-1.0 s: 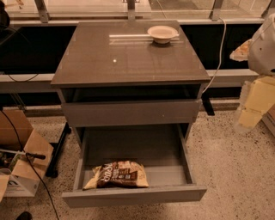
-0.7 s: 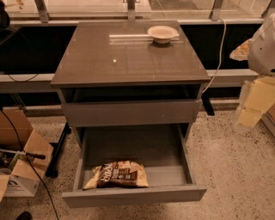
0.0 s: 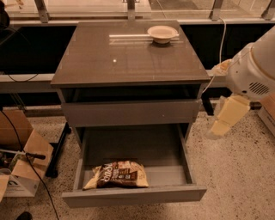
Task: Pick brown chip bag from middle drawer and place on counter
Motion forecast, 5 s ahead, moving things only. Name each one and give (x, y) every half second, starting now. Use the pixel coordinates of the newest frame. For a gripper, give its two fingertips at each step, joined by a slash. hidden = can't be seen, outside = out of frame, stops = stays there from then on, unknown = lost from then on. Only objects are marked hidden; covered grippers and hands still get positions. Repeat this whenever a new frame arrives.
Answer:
robot gripper with yellow fingers: (212, 136)/(212, 71) (200, 134)/(207, 74) (192, 137)/(204, 80) (172, 144)/(187, 93) (152, 149)/(166, 104) (145, 153)/(160, 112) (139, 158)/(154, 120) (132, 163)/(148, 129) (126, 169)/(141, 141) (123, 173)/(139, 148) (123, 175)/(136, 156)

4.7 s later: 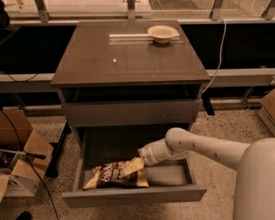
brown chip bag: (117, 175) (117, 175) (117, 176) (118, 176) (119, 174) (125, 160) (135, 138) (149, 112) (156, 87) (158, 63) (148, 56)
robot gripper with yellow fingers: (122, 174)/(138, 151) (123, 175)/(135, 158) (125, 176)/(132, 165) (128, 174)/(131, 167) (128, 171)/(131, 165) (133, 154)/(136, 149) (143, 130)/(147, 125) (157, 102)/(162, 96) (163, 73)/(169, 66) (164, 46)/(170, 39) (156, 43)/(161, 37)

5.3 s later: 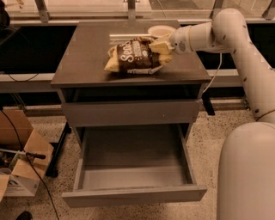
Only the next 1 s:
robot gripper with yellow fingers: (150, 46)/(154, 41) (147, 54)/(157, 37) (144, 61)/(161, 33)

